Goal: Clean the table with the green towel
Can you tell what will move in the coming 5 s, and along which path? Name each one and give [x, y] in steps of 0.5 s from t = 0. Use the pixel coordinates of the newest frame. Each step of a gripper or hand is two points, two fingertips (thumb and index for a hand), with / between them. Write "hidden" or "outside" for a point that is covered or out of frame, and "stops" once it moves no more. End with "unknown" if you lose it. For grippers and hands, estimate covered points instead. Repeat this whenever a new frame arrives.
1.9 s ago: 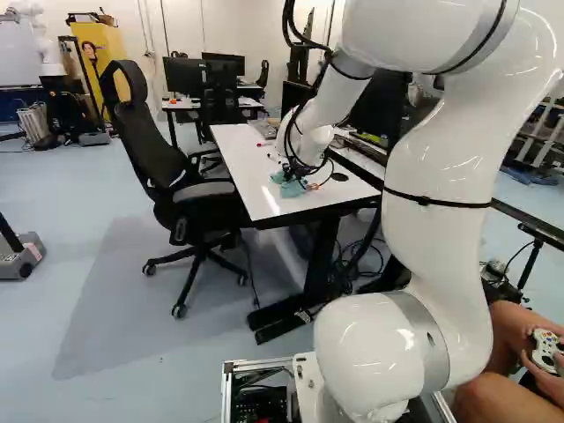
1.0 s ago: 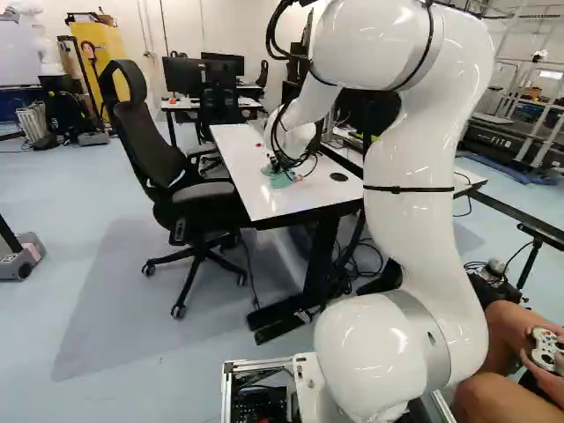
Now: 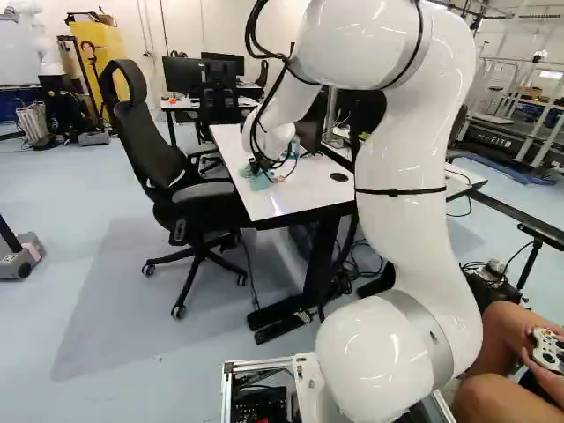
green towel: [257, 176] [258, 181] [265, 184] [269, 185] [270, 185] [268, 187] [270, 188] [274, 190] [275, 192] [284, 190] [294, 187]
robot's right gripper: [254, 176]/[260, 175] [253, 181]/[258, 180] [264, 183]/[270, 183] [268, 184]/[273, 184] [269, 182]/[274, 181] [265, 184]/[271, 183] [267, 186]/[273, 185] [271, 188]/[277, 187] [272, 191]/[278, 190] [279, 190]/[285, 189] [291, 185]/[297, 185]

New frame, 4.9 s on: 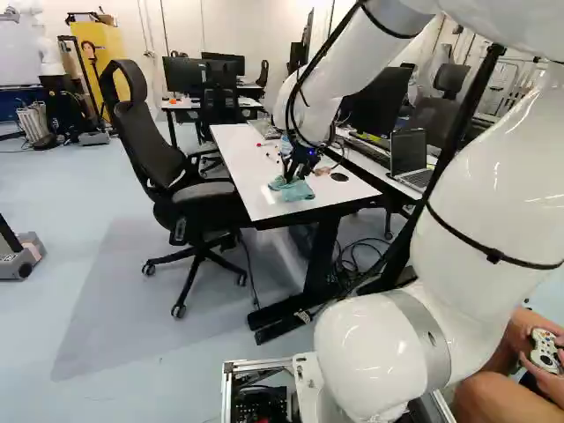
green towel: [292, 188] [302, 183] [312, 179] [323, 177] [334, 175] [344, 173] [349, 173] [350, 181] stops
hand on the right: [556, 340]/[526, 330] [555, 338]/[528, 329] [556, 336]/[529, 327] [557, 337]/[529, 329] [558, 343]/[528, 333] [558, 346]/[528, 337] [549, 336]/[528, 336] stops
robot's right gripper: [288, 186]/[295, 186] [299, 182]/[305, 182] [310, 178]/[316, 178] [320, 175]/[326, 176] [331, 174]/[337, 174] [341, 172]/[347, 173] [347, 172]/[352, 172] [339, 169]/[362, 172] [335, 167]/[367, 171] stops

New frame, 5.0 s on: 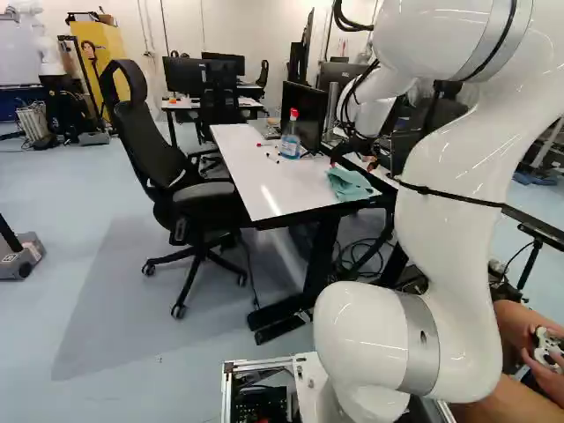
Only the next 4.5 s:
hand on the left: [551, 352]/[523, 350] [551, 353]/[523, 351] [551, 354]/[523, 351] [548, 352]/[523, 349] [544, 350]/[523, 348] [544, 350]/[524, 350] [553, 359]/[531, 361] outside outside outside
robot's right gripper: [333, 167]/[365, 171] [329, 168]/[361, 171] [321, 170]/[353, 173] [311, 173]/[344, 176] [301, 179]/[335, 181] [294, 185]/[330, 186] [291, 190]/[328, 190] stops

